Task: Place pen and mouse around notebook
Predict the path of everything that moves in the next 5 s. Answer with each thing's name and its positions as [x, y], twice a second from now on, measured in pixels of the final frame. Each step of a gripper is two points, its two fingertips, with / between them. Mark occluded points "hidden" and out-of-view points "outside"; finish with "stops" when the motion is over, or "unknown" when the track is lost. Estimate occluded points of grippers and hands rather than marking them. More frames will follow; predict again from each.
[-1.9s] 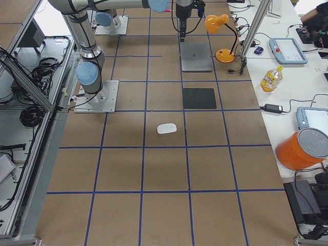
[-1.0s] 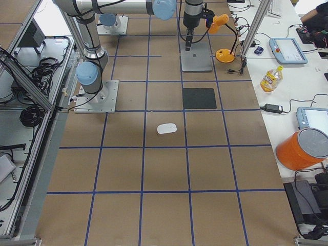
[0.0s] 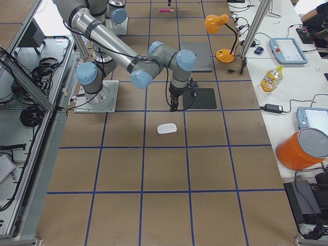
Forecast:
white computer mouse: [167, 129] [167, 129] [167, 129] [167, 129] [167, 129] [176, 121] [186, 112] [193, 105] [200, 97] stops
pink pen: [166, 10] [166, 10] [166, 10] [166, 10] [166, 10] [165, 22] [163, 31] hidden hidden hidden hidden
robot's left gripper: [170, 3]/[169, 8] [169, 8]/[169, 13] [168, 11]/[168, 14] [168, 11]/[168, 12] [168, 11]/[169, 12] [166, 23]/[167, 24] [163, 36]/[165, 37] [165, 48]/[167, 49] [166, 55]/[168, 55] [164, 55]/[166, 56] [162, 55]/[165, 55]
robot's right gripper: [172, 99]/[172, 112] [167, 117]/[171, 129] [166, 122]/[170, 134] [166, 124]/[169, 135] [166, 125]/[168, 134] [173, 121]/[175, 129] [193, 101]/[194, 109] [200, 88]/[200, 95] [201, 91]/[202, 98] [200, 94]/[201, 102] [200, 94]/[201, 101]

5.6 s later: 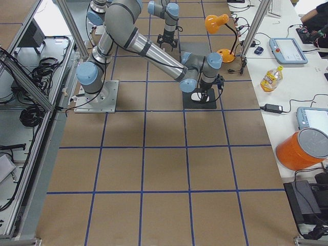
robot's left gripper: [161, 49]/[171, 52] [164, 36]/[175, 39] [166, 14]/[175, 19] [166, 1]/[172, 7] outside/[170, 0] outside outside stops
robot's right gripper: [201, 93]/[202, 101] [203, 82]/[205, 93] [196, 55]/[197, 66] [186, 41]/[188, 52] [184, 39]/[185, 50] [186, 36]/[184, 46] stops

